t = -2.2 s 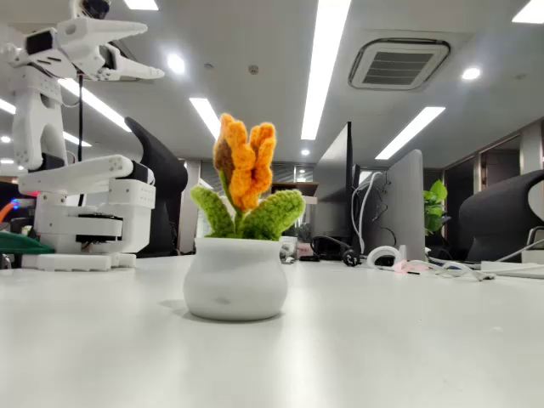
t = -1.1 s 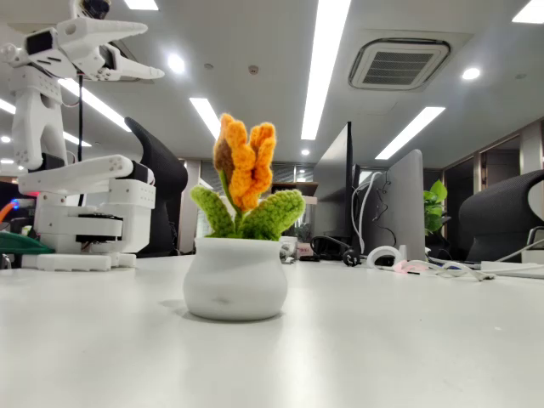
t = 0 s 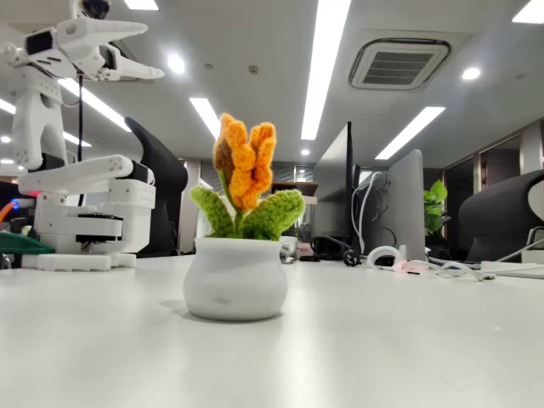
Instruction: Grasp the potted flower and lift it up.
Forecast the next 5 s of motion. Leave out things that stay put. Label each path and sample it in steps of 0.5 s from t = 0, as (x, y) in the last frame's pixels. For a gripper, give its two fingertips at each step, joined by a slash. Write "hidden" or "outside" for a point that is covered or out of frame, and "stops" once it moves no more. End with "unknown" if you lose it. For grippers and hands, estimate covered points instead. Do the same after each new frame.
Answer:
gripper: (148, 29)/(168, 53) (149, 30)/(168, 53) (161, 32)/(191, 50) (164, 41)/(209, 53) (171, 47)/(224, 58) (168, 61)/(232, 67) (164, 94)/(236, 88) (173, 109)/(253, 101) (174, 132)/(269, 124) (208, 149)/(303, 140) (214, 169)/(307, 161)

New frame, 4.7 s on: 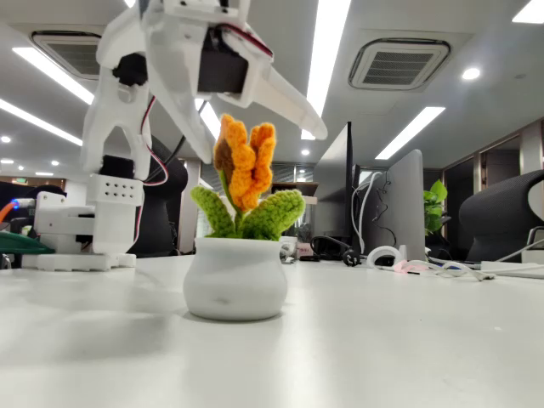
orange crochet flower in white pot: (241, 231) (241, 231) (241, 231) (241, 231) (241, 231) (231, 231) (224, 230) (223, 126) (207, 51) (182, 45) (167, 42)
gripper: (217, 162)/(309, 154) (213, 170)/(306, 162) (214, 170)/(307, 162) (220, 172)/(311, 164) (219, 179)/(305, 172) (218, 181)/(226, 181) (220, 182)/(228, 182) (215, 90)/(221, 90) (194, 24)/(199, 23) (157, 30)/(161, 30) (149, 35)/(153, 35)

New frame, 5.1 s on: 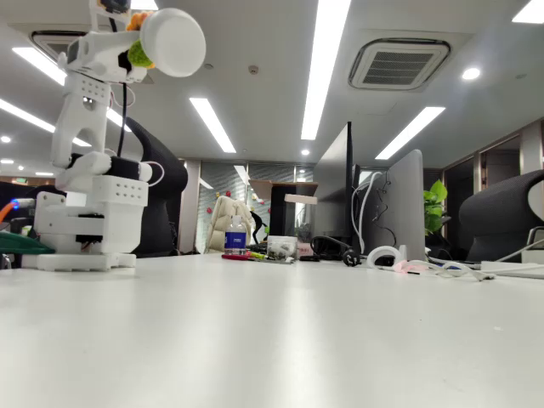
orange crochet flower in white pot: (167, 43) (196, 48) (203, 54) stops
gripper: (149, 37)/(153, 38) (173, 39)/(175, 41) (182, 44)/(183, 45) (177, 45)/(178, 46) stops

